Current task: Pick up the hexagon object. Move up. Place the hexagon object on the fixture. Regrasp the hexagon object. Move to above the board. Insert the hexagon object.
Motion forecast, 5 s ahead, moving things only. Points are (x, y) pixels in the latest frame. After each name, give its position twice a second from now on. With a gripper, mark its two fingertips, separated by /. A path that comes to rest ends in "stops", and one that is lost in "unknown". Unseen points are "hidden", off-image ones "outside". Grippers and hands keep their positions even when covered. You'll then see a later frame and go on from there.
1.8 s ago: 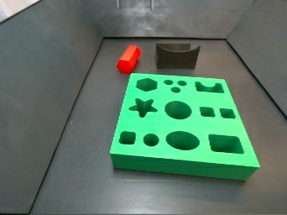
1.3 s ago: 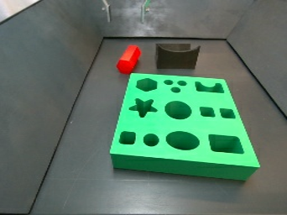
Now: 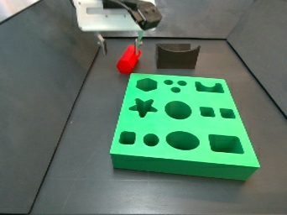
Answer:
red hexagonal prism: (129, 59) (129, 59) (129, 59) (125, 59) (127, 57) (128, 49) (127, 36) (126, 20) (127, 6) (133, 2) (144, 1)
gripper: (136, 55)/(109, 55) (137, 66)/(110, 66) (137, 71)/(111, 71) (130, 72)/(118, 72) (132, 70)/(120, 70) (133, 63)/(121, 63) (132, 49)/(120, 50) (132, 33)/(119, 34) (131, 13)/(117, 14) (139, 12)/(125, 11) (152, 13)/(138, 13)

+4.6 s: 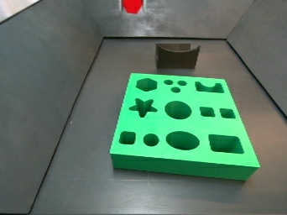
red hexagonal prism: (134, 1) (147, 1) (159, 1) (169, 2) (176, 4) (178, 16) (178, 36) (177, 42) (177, 45) stops
gripper: (141, 12)/(127, 12) (155, 13)/(141, 13) (166, 13)/(152, 13) (180, 6)/(166, 7) (191, 6)/(177, 7) (188, 20)/(175, 20) (187, 42)/(174, 42) (187, 45)/(174, 44) (195, 43)/(168, 43) (201, 20)/(171, 20) (206, 4)/(174, 3)

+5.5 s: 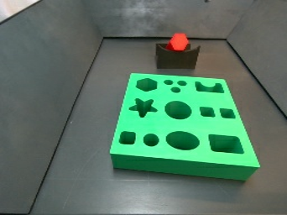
red hexagonal prism: (177, 45) (177, 45) (177, 45) (177, 45) (177, 45) (177, 45) (177, 45) (177, 45) (177, 45) (177, 44) (177, 39)
gripper: (207, 1)/outside (205, 2)/outside (203, 1)/outside outside outside outside (195, 6)/(165, 4) (191, 27)/(163, 27) (189, 43)/(163, 43) (189, 48)/(164, 48) (183, 43)/(171, 43)

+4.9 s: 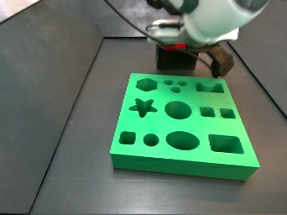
red hexagonal prism: (177, 44) (180, 22) (183, 4) hidden hidden hidden hidden hidden hidden (138, 0) (139, 0)
gripper: (183, 46)/(171, 46) (186, 26)/(174, 26) (191, 2)/(178, 3) outside outside outside outside outside outside outside outside

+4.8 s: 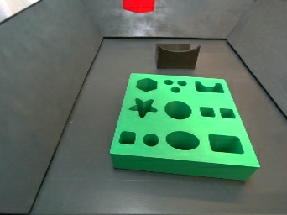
red hexagonal prism: (139, 0) (139, 0) (143, 9) (147, 20) (151, 31) (150, 43) (147, 55) (146, 60) (146, 62) (146, 63) (147, 64)
gripper: outside outside outside (163, 6)/(146, 1) (161, 30)/(145, 25) (159, 43)/(143, 39) (156, 54)/(141, 50) (154, 60)/(140, 56) (154, 60)/(139, 56) (154, 62)/(139, 57) (155, 63)/(140, 59)

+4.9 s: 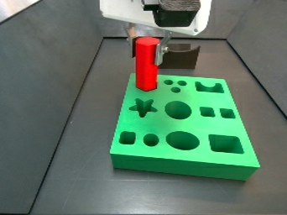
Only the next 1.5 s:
red hexagonal prism: (147, 64) (147, 66) (145, 73) (145, 80)
gripper: (155, 63)/(140, 58) (155, 65)/(140, 61) (153, 70)/(138, 66) (153, 82)/(138, 78)

